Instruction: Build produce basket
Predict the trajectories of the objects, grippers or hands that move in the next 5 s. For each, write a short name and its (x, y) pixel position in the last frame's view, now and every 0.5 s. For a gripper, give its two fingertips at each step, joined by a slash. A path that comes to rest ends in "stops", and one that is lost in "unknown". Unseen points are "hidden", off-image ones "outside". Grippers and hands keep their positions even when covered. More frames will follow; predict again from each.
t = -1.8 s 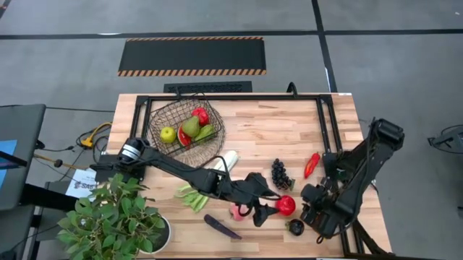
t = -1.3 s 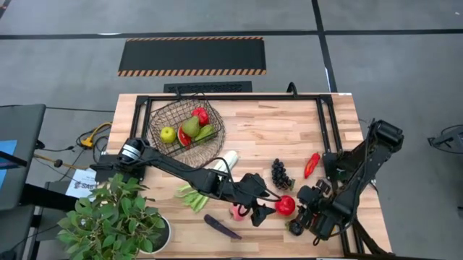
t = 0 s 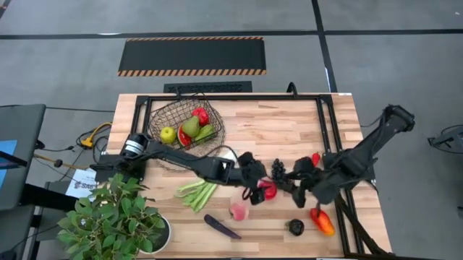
robot's left gripper: (266, 173)/(270, 188) (270, 181)/(272, 196) (268, 180)/(271, 194) (269, 181)/(271, 190) (266, 166)/(270, 175) (255, 132)/(260, 140) (214, 97)/(223, 104) (185, 104)/(196, 108) (175, 116)/(186, 118) (171, 112)/(186, 115) (198, 108)/(213, 115)
robot's right gripper: (281, 186)/(285, 176) (284, 191)/(288, 182) (284, 194)/(289, 184) (285, 193)/(289, 183) (285, 193)/(289, 183) (285, 192)/(289, 182) (284, 191)/(289, 181) (284, 190)/(289, 180) (283, 189)/(288, 179) (284, 190)/(289, 180) (292, 187)/(300, 180)

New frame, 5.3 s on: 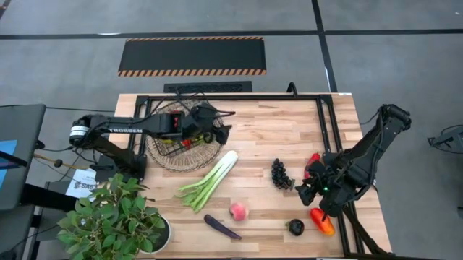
robot's left gripper: (220, 119)/(232, 128) (228, 136)/(236, 148) (233, 142)/(239, 156) (241, 145)/(248, 157) (243, 139)/(250, 149) (243, 137)/(250, 146) stops
robot's right gripper: (295, 189)/(303, 182) (293, 196)/(303, 191) (284, 195)/(293, 189) (281, 185)/(290, 177) (284, 182)/(292, 175) (287, 177)/(294, 169) (285, 180)/(292, 172) (285, 180)/(292, 172) (285, 180)/(292, 172) (285, 180)/(292, 172) (280, 183)/(285, 174)

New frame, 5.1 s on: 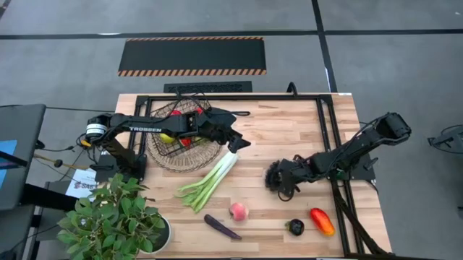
red-orange mango: (322, 221) (322, 221) (322, 221) (322, 221) (322, 221) (321, 223) (320, 229) (319, 235) (320, 237) (326, 231) (328, 222)
robot's left gripper: (243, 137)/(250, 145) (245, 147)/(250, 160) (250, 169)/(253, 184) (257, 170)/(261, 183) (260, 161)/(267, 169) (260, 161)/(267, 167) (260, 162)/(267, 166) (268, 161)/(269, 169) (256, 171)/(237, 181) (258, 166)/(240, 173) (259, 158)/(242, 165)
robot's right gripper: (276, 186)/(280, 176) (271, 197)/(275, 187) (297, 214)/(307, 208) (321, 211)/(331, 203) (333, 215)/(342, 206) (331, 219)/(341, 211) (330, 216)/(340, 209) (328, 224)/(339, 217) (314, 254)/(326, 249) (315, 247)/(327, 243) (319, 235)/(332, 232)

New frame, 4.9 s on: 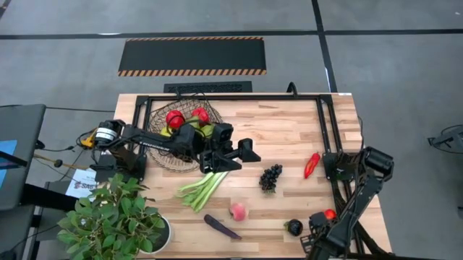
red-orange mango: (328, 222) hidden hidden hidden (318, 202) (311, 190) (309, 183) (309, 183) hidden (306, 210) (306, 213)
dark mangosteen: (294, 227) (287, 227) (280, 227) (274, 227) stops
robot's left gripper: (259, 159)/(242, 166) (258, 162)/(241, 168) (261, 165)/(245, 173) (264, 166)/(250, 173) (263, 166)/(250, 173) (265, 163)/(252, 171) (265, 163)/(252, 170) (265, 162)/(253, 169) (264, 158)/(252, 165) (265, 159)/(253, 166) (263, 164)/(251, 170)
robot's right gripper: (321, 239)/(334, 236) (297, 230)/(309, 226) (321, 224)/(334, 219) (323, 228)/(336, 225) (302, 222)/(314, 219) (304, 207)/(317, 203) (308, 196)/(321, 197) (284, 199)/(295, 196) (309, 174)/(322, 175) (290, 180)/(302, 182) (292, 188)/(305, 187)

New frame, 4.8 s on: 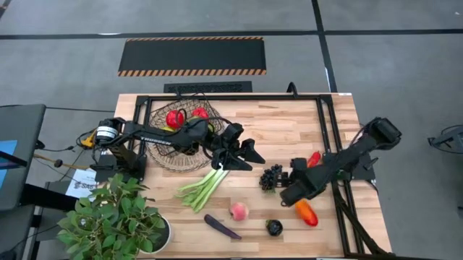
dark grape bunch: (271, 178) (271, 178) (271, 178) (271, 178) (271, 178) (267, 175) (257, 166) stops
red-orange mango: (306, 212) (307, 214) (302, 210) (293, 202) (284, 194) (277, 190) (253, 183) (242, 199) (243, 197) (243, 186) (231, 140)
robot's left gripper: (264, 163)/(252, 169) (263, 167)/(251, 174) (264, 166)/(252, 172) (265, 169)/(257, 178) (263, 169)/(265, 183) (254, 179)/(258, 189) (250, 180)/(253, 193) (247, 190)/(244, 206) (241, 190)/(238, 204) (241, 191)/(240, 199) (233, 148)/(237, 156)
robot's right gripper: (285, 178)/(297, 178) (311, 207)/(325, 206) (304, 215)/(317, 213) (281, 196)/(292, 192) (308, 203)/(321, 201) (278, 193)/(290, 190) (264, 180)/(275, 175) (272, 190)/(281, 186) (271, 197)/(280, 193) (271, 197)/(281, 193) (275, 201)/(284, 197)

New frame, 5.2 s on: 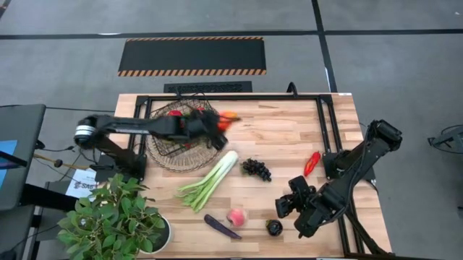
red-orange mango: (226, 121) hidden (180, 141) (178, 143) stops
pink peach: (237, 217) (237, 217) (237, 217) (237, 217) (237, 217) (237, 217) (237, 217) (237, 217) (237, 217) (238, 215) (239, 206)
robot's left gripper: (216, 122)/(223, 129) (178, 121)/(186, 127) (173, 129)/(180, 136) (168, 131)/(176, 140) (201, 148)/(207, 160) (226, 174)/(228, 190) (239, 200)/(240, 216) (241, 211)/(241, 228) (242, 211)/(243, 227) (242, 211)/(244, 222) (243, 190)/(248, 201)
robot's right gripper: (274, 199)/(284, 195) (274, 197)/(284, 193) (274, 197)/(284, 193) (274, 198)/(284, 193) (275, 201)/(284, 197) (278, 205)/(287, 199) (285, 215)/(293, 207) (286, 217)/(294, 209) stops

